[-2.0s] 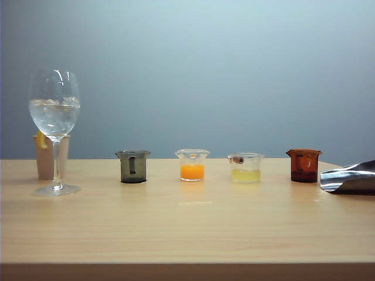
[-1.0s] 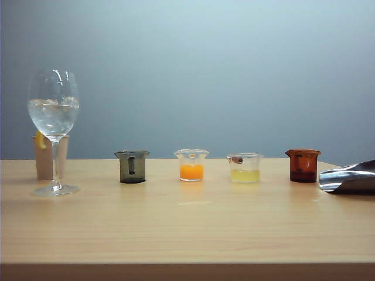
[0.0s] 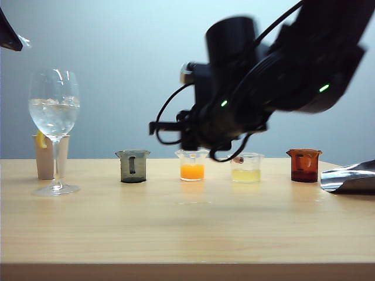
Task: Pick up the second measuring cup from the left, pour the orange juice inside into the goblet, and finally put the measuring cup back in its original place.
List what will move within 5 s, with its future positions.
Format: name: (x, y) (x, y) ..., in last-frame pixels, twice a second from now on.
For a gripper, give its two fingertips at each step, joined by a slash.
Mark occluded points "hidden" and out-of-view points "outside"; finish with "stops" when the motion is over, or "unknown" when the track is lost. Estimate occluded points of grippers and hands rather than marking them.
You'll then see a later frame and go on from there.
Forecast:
clear measuring cup for orange juice: (192, 165) (192, 165) (192, 165) (192, 165) (191, 156) (181, 112) (160, 53) (117, 38) (92, 52) (84, 49) (76, 46)
robot's left gripper: (22, 52)/(22, 52) (19, 61)/(19, 61) (22, 61)/(22, 61) (21, 62)/(21, 62) (20, 65)/(20, 65) (9, 40)/(9, 40) (13, 23)/(13, 23) (13, 45)/(13, 45) (10, 46)/(10, 46) stops
robot's right gripper: (189, 140)/(193, 140) (165, 152)/(204, 153) (171, 164)/(208, 166) (172, 165)/(208, 168) (177, 171)/(197, 172) (163, 119)/(182, 122) (141, 57)/(160, 63) (95, 41)/(115, 46) (78, 61)/(97, 59) (71, 59)/(89, 54) (67, 60)/(83, 52)

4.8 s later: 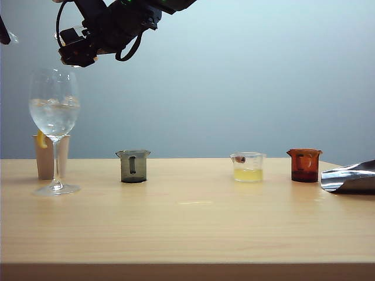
clear measuring cup for orange juice: (77, 47) (75, 45) (72, 42) (71, 41) (71, 40) (71, 39) (71, 37) (70, 33) (68, 25) (68, 22) (67, 27)
robot's right gripper: (66, 59)/(83, 53) (67, 60)/(82, 50) (68, 59)/(80, 46) (69, 60)/(79, 45) (70, 60)/(77, 43) (68, 57)/(74, 38) (70, 57)/(72, 37) (69, 47)/(71, 26) (64, 37)/(66, 14) (64, 34)/(64, 10) (61, 37)/(60, 13)

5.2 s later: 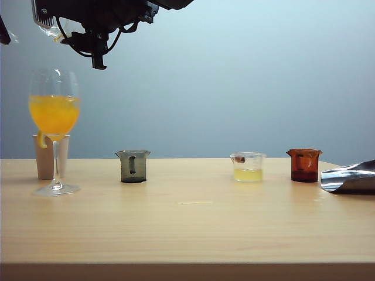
clear measuring cup for orange juice: (66, 29) (99, 28) (131, 31) (177, 102) (183, 157) (189, 159) (184, 165) stops
robot's right gripper: (62, 38)/(60, 14) (68, 38)/(83, 26) (120, 37)/(141, 38) (166, 106)/(187, 107) (166, 161)/(187, 161) (177, 162)/(197, 163) (170, 172)/(204, 173) (165, 169)/(202, 172) (166, 175)/(204, 178) (163, 172)/(202, 176) (203, 138)/(236, 142)

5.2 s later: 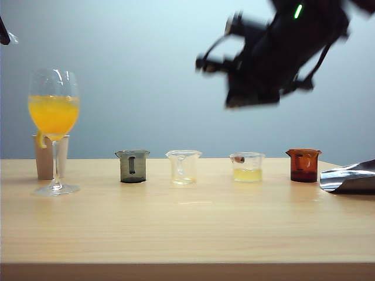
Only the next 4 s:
robot's left gripper: (10, 47)/(10, 47) (10, 47)/(10, 47) outside outside outside outside outside outside outside
robot's right gripper: (226, 106)/(229, 106) (345, 16)/(346, 16) outside outside outside outside outside outside outside

